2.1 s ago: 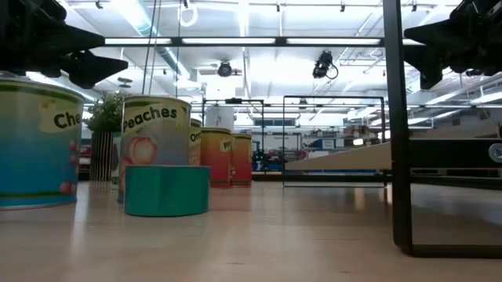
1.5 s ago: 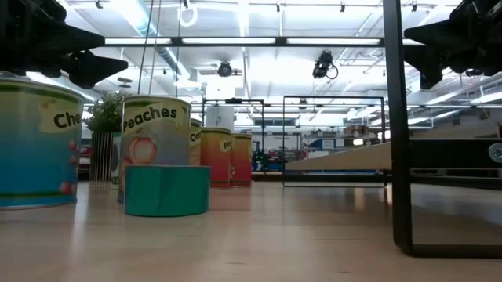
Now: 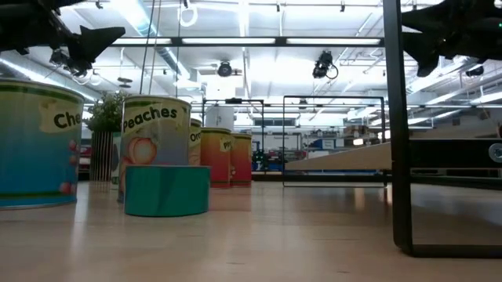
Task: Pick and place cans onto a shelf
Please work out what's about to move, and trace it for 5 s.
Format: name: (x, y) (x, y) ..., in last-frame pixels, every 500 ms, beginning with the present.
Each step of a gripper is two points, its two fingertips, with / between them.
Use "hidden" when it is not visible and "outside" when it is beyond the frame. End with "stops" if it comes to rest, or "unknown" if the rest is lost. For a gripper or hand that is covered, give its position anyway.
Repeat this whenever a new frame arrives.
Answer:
red and orange beans can: (236, 160) (236, 160) (236, 160) (236, 160) (236, 160) (236, 160) (248, 163) (263, 168) (289, 168) (318, 168) (342, 168)
wooden shelf with black frame: (398, 150) (398, 150) (398, 150) (398, 150) (398, 150) (398, 150) (398, 150) (398, 150) (398, 150) (400, 150) (413, 150)
robot's left gripper: (126, 32)/outside (132, 39)/(112, 3) (140, 44)/(130, 11) (142, 49)/(133, 15) (142, 51)/(133, 18) (142, 53)/(134, 20) (142, 57)/(135, 24) (142, 58)/(136, 26) (142, 59)/(137, 27) stops
robot's right gripper: (395, 17)/(388, 34) (359, 27)/(356, 38) (301, 60)/(302, 67) (255, 101)/(257, 102) (241, 124)/(240, 120) (234, 122)/(232, 118) (237, 147)/(233, 142) (229, 121)/(232, 116) (267, 126)/(282, 126) (308, 138)/(326, 138) (324, 141)/(342, 139)

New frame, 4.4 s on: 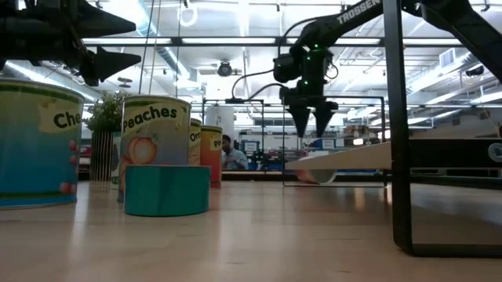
red and orange beans can: (315, 168) (339, 168) (365, 168) (378, 168) (382, 168) (384, 168) (381, 160) (359, 130) (330, 91) (331, 60) (383, 65)
wooden shelf with black frame: (398, 150) (411, 150) stops
robot's left gripper: (142, 59)/(137, 28) (142, 61)/(137, 31) (142, 62)/(137, 31) (141, 63)/(138, 34) (141, 64)/(139, 37) (141, 64)/(139, 37) (141, 64)/(139, 36) (141, 64)/(139, 36) (140, 63)/(140, 35) (142, 57)/(137, 23) (166, 64)/(161, 30)
robot's right gripper: (304, 137)/(323, 137) (321, 144)/(340, 142) (332, 114)/(348, 112) (371, 133)/(394, 131) (381, 163)/(402, 160) (382, 172)/(400, 167) (386, 164)/(401, 160) (365, 134)/(377, 132) (331, 85)/(340, 88) (340, 43)/(339, 56) (409, 57)/(396, 75)

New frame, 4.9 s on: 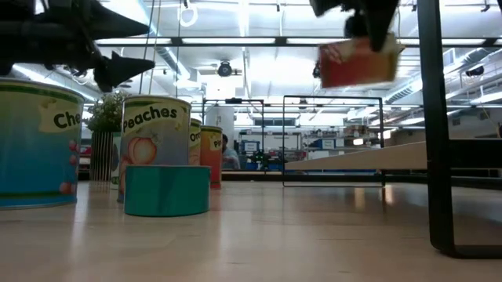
red and orange beans can: (359, 61) (447, 77) (490, 81) (498, 81) (491, 75) (484, 70) (490, 74) (497, 78) (500, 81) stops
robot's left gripper: (156, 64)/(150, 30) (196, 62)/(198, 28) (201, 57)/(200, 20) (203, 58)/(204, 25) (202, 57)/(204, 23) stops
robot's right gripper: (383, 52)/(375, 68) (492, 48)/(472, 81) outside outside outside (490, 1)/outside outside outside (476, 45)/outside (426, 73)/(500, 104) (346, 95)/(355, 130)

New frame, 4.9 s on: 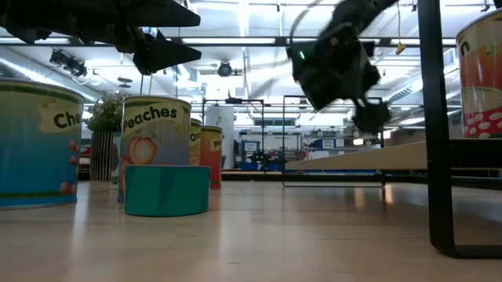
white and green vegetable can: (132, 161) (132, 161) (132, 161) (132, 161) (132, 161) (132, 161) (133, 161) (136, 161) hidden (236, 63) (302, 45)
robot's left gripper: (201, 56)/(200, 22) (202, 70)/(211, 39) (200, 81)/(209, 58) (183, 82)/(186, 66) (134, 101)/(140, 97) (110, 127)/(107, 123) (123, 156)/(119, 160) (132, 168)/(129, 170) (143, 129)/(141, 130) (223, 79)/(226, 70) (291, 73)/(295, 51)
robot's right gripper: (355, 93)/(375, 133) (306, 100)/(294, 114) (292, 77)/(279, 80) (332, 61)/(318, 58) (360, 57)/(346, 45) (380, 60)/(363, 47) (390, 17)/(375, 20) (386, 21)/(373, 26) (384, 17)/(371, 23) (383, 24)/(371, 26) (396, 19)/(387, 27)

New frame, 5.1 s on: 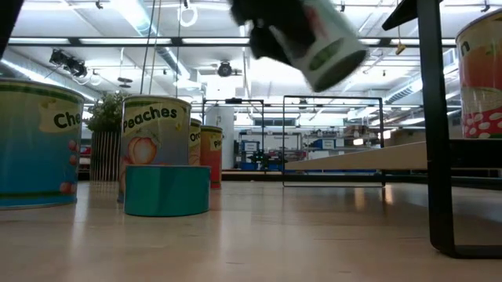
white and green vegetable can: (318, 41) (396, 61) (409, 68) (422, 76) (430, 80) stops
robot's left gripper: (311, 71)/(315, 47) (375, 101)/(379, 73) (390, 110)/(392, 95) (384, 113)/(388, 101) (315, 104)/(304, 118) (255, 82)/(244, 90) (212, 96)/(215, 100) (196, 127)/(206, 125) (189, 102)/(195, 93) (112, 76)/(101, 48) (13, 69)/outside
robot's right gripper: (399, 18)/(388, 28) (402, 18)/(390, 28) (401, 16)/(389, 27) (399, 14)/(389, 26) (402, 16)/(389, 27) (403, 39)/(389, 44) (398, 31)/(384, 38) (392, 32)/(379, 40) (388, 34)/(377, 41) (385, 29)/(375, 38) (383, 23)/(371, 33)

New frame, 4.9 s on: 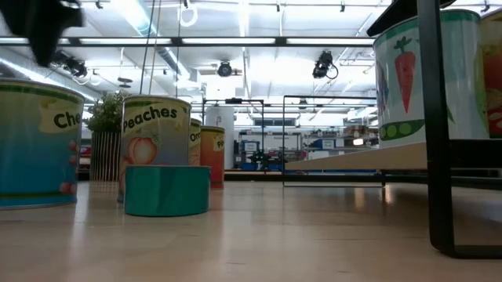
blue cherries can: (28, 144) (28, 144) (28, 144) (28, 144) (30, 144) (41, 145) (81, 94) (139, 43) (238, 52) (318, 92) (333, 109)
peaches can: (155, 150) (155, 150) (155, 150) (155, 150) (155, 150) (155, 150) (156, 149) (187, 150) (207, 151) stops
robot's left gripper: (40, 67)/(15, 37) outside (6, 77)/outside outside (13, 115)/outside (59, 134)/(42, 132) (77, 110)/(65, 102) (137, 35)/(142, 5) (252, 56)/(272, 17) (317, 92)/(336, 68) (327, 108)/(336, 92)
robot's right gripper: (383, 24)/(372, 33) (382, 20)/(369, 29) (382, 20)/(369, 29) (382, 20)/(369, 29) (380, 13)/(366, 24) (380, 13)/(366, 24) (383, 31)/(368, 37) (390, 16)/(375, 27) (393, 11)/(378, 26) (401, 5)/(384, 23) (408, 11)/(387, 31)

